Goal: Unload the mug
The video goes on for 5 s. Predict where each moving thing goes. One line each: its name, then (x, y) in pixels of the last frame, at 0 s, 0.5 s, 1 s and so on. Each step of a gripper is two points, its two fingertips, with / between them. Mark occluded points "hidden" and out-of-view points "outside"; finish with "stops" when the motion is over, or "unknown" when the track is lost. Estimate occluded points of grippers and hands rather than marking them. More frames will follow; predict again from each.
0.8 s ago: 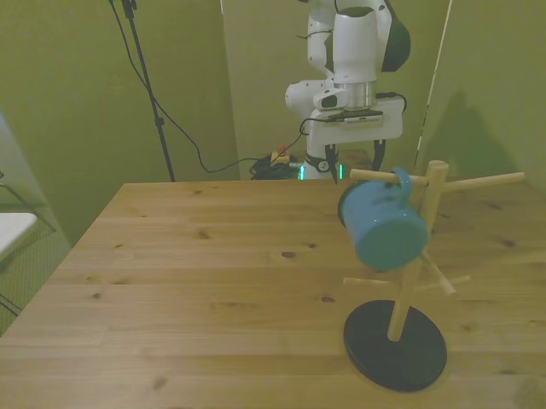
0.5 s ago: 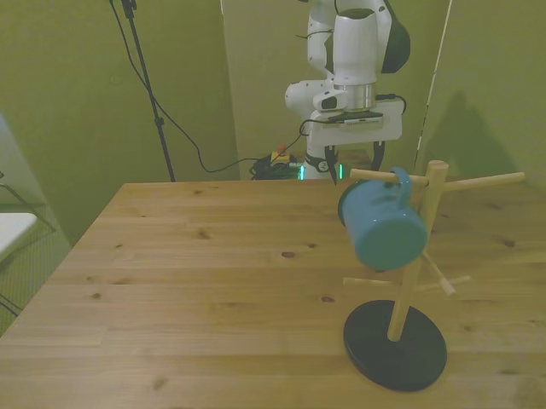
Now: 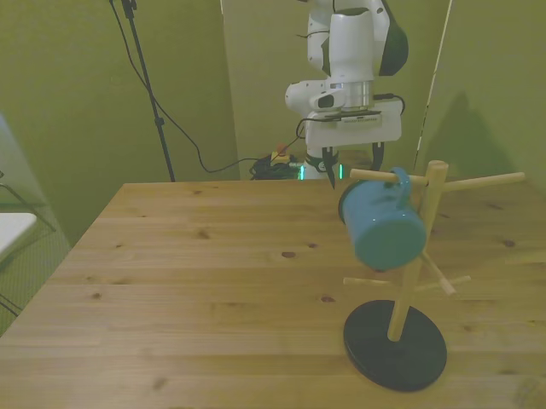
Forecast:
blue enamel mug: (382, 221) (382, 221) (382, 220) (382, 219) (382, 219) (382, 219) (382, 218) (381, 216) (381, 219) (382, 217) (377, 206)
gripper: (336, 185)/(371, 181) (324, 179)/(365, 175) (313, 173)/(360, 169) (302, 171)/(356, 167) (303, 205)/(362, 201) (330, 208)/(394, 203) (324, 234)/(391, 230) (323, 236)/(388, 232) (336, 235)/(368, 234) (345, 237)/(357, 236) (346, 228)/(346, 228)

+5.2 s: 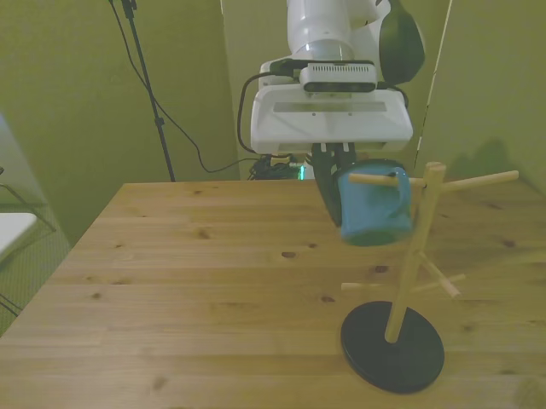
blue enamel mug: (375, 202) (352, 187) (329, 171) (338, 170) (340, 185) (336, 200) (332, 215) (331, 228) (334, 240) stops
gripper: (342, 219)/(342, 219) (304, 210)/(304, 210) (300, 187)/(300, 187) (320, 183)/(320, 183) (322, 195)/(322, 195) (315, 211)/(315, 211) (311, 221)/(311, 221) (312, 235)/(312, 235) (314, 244)/(314, 244) (314, 243)/(314, 243) (307, 236)/(323, 237)

